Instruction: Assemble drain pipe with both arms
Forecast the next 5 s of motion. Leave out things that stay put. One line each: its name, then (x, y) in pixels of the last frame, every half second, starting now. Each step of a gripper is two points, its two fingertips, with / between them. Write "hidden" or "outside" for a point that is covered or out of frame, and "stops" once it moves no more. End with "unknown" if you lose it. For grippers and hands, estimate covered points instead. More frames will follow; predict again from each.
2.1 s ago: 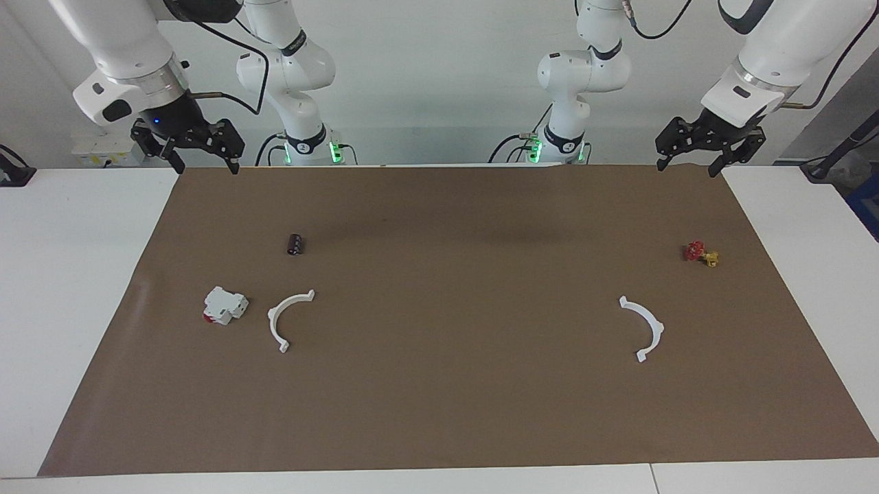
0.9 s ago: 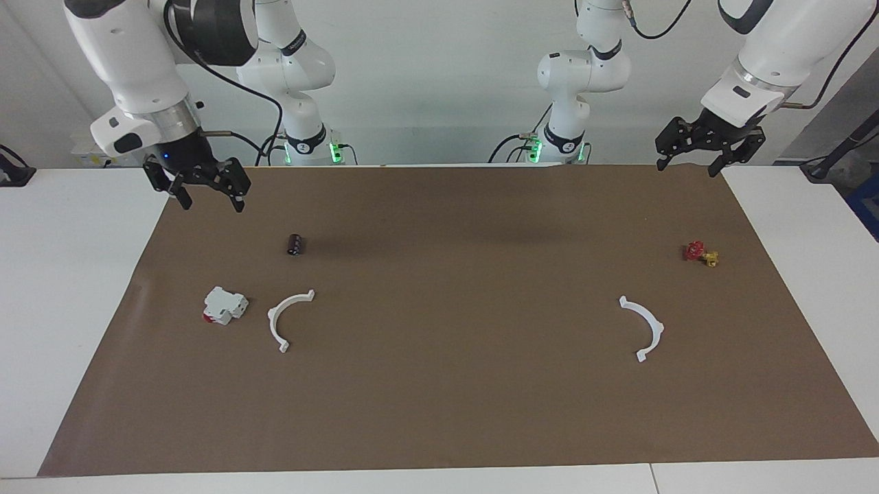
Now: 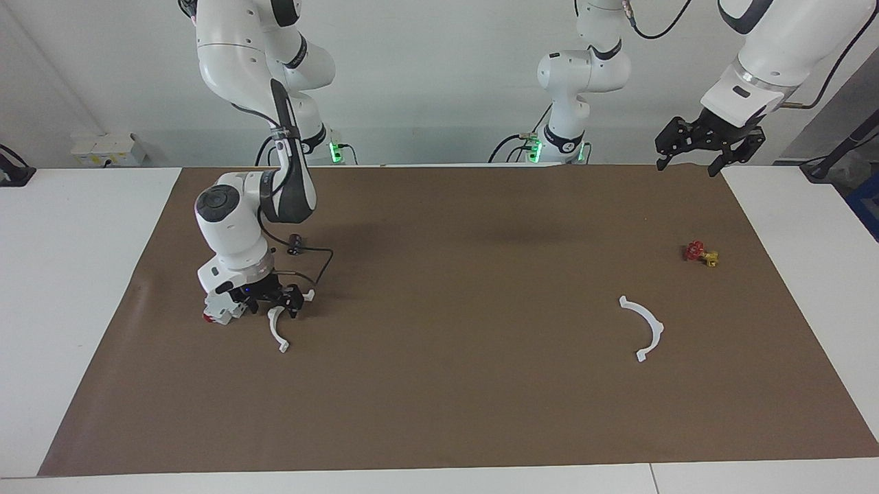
white half-ring pipe clamp: (286, 318) (286, 318) (292, 312) (321, 305) (382, 297) (426, 292) (437, 294) stops
robot's left gripper: (663, 166)/(712, 171) (663, 166)/(712, 171) (663, 166)/(712, 171) (663, 166)/(712, 171) (663, 166)/(711, 171) (663, 176)/(711, 181) (659, 206)/(706, 210) (648, 245)/(693, 248) (648, 283)/(693, 287) (645, 310)/(685, 313) (645, 322)/(683, 323)
robot's right gripper: (256, 310)/(292, 315) (260, 310)/(292, 314) (273, 315)/(281, 315) (304, 308)/(313, 308) (372, 296)/(381, 296) (417, 293)/(426, 293) (427, 298)/(435, 299) stops

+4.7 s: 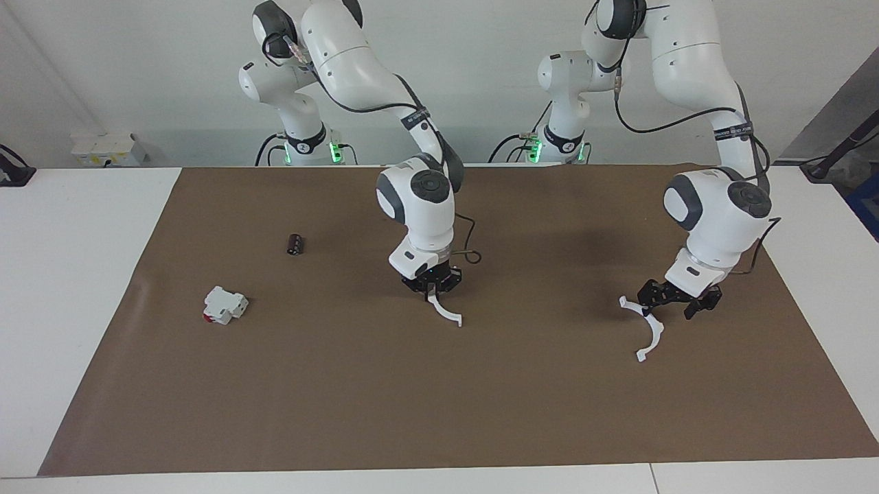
white half-ring pipe clamp: (647, 327) (647, 327) (647, 327) (647, 327) (621, 330) (581, 329) (517, 312) (482, 297) stops
robot's left gripper: (648, 316)/(687, 317) (645, 325)/(680, 326) (648, 331)/(677, 331) (654, 334)/(665, 334) (646, 337)/(655, 338) (578, 336)/(587, 337) (513, 316)/(522, 317) (486, 302)/(494, 302) stops
robot's right gripper: (426, 299)/(434, 299) (418, 299)/(444, 299) (415, 292)/(454, 291) (347, 293)/(389, 296) (257, 269)/(302, 274) (192, 200)/(240, 206) (186, 175)/(234, 179) stops

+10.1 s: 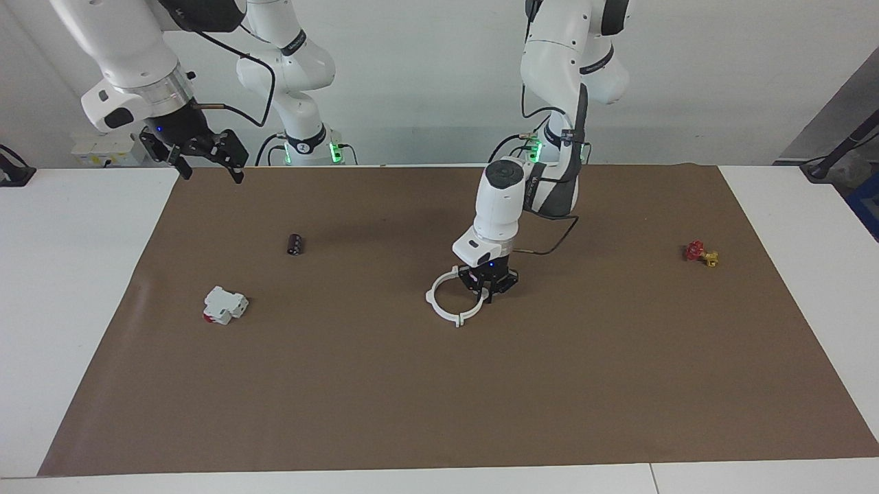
robot's left gripper: (480, 301)/(488, 301) (479, 303)/(487, 304) (479, 303)/(488, 304) (467, 298)/(502, 301) (473, 290)/(511, 292) (548, 261)/(588, 263) (634, 227)/(677, 231) (694, 187)/(742, 189) (695, 191)/(744, 193) (685, 182)/(733, 185) (683, 180)/(731, 184)

